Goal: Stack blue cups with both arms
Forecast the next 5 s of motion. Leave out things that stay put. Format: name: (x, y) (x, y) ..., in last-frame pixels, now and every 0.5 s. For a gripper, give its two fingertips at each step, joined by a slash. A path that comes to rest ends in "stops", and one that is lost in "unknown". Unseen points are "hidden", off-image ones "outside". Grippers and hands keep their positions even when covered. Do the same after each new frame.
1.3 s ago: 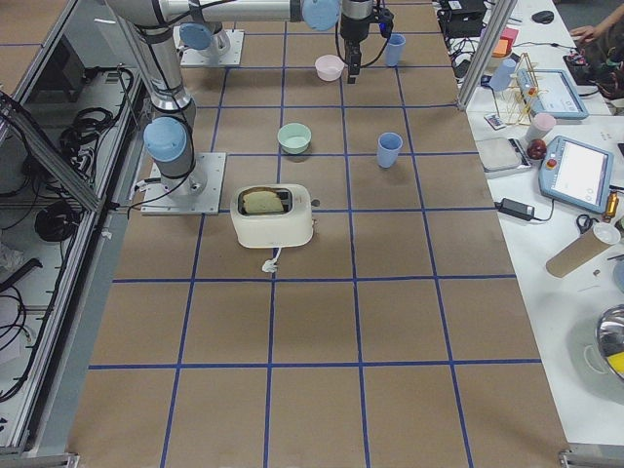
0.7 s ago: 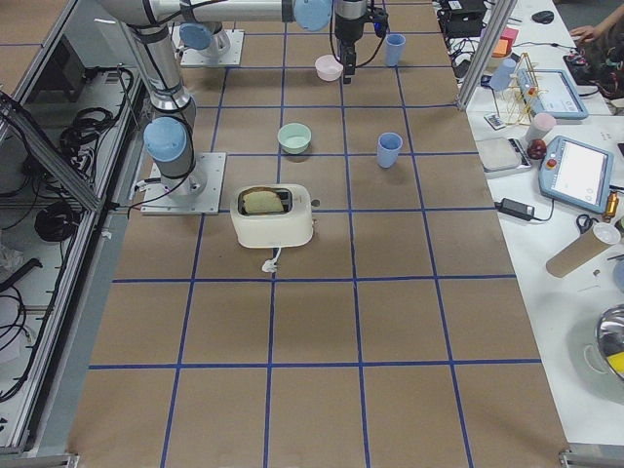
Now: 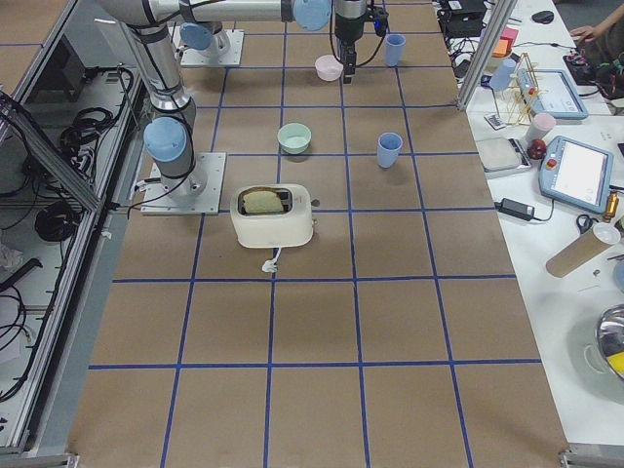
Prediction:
blue cup: (394, 50) (394, 50) (394, 50) (393, 52) (387, 68) (380, 83) (369, 93) (366, 96) (366, 97) hidden hidden
robot's left gripper: outside (385, 17)/(387, 30) (395, 38)/(397, 48) (397, 46)/(397, 47) (392, 57)/(393, 58) (380, 83)/(380, 84) (369, 89)/(369, 92) (360, 63)/(362, 76) (350, 14)/(350, 28) outside/(338, 4) outside
robot's right gripper: (344, 63)/(347, 82) (345, 65)/(348, 83) (347, 65)/(349, 84) (346, 65)/(348, 84) (346, 65)/(348, 84) (345, 65)/(348, 84) (346, 65)/(348, 84) (346, 66)/(349, 84) (364, 81)/(366, 100) (394, 120)/(397, 139) (397, 144)/(399, 163)

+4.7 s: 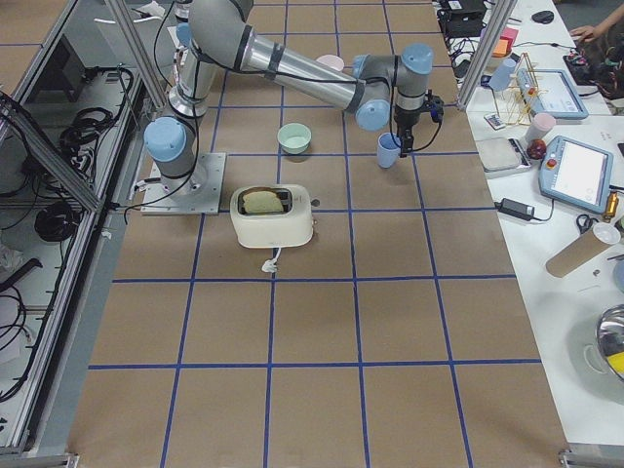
blue cup: (389, 149) (390, 147) (391, 146) (388, 121) (383, 87) (377, 78) (371, 70) (370, 76) (368, 81) stops
robot's right gripper: (400, 133)/(403, 152) (395, 145)/(397, 163) (393, 152)/(394, 156) (390, 128)/(391, 129) (386, 90)/(386, 91) (377, 68)/(377, 69) (372, 70)/(372, 71) (373, 75)/(373, 76) (372, 78)/(372, 78) (374, 75)/(374, 86) (384, 70)/(385, 89)

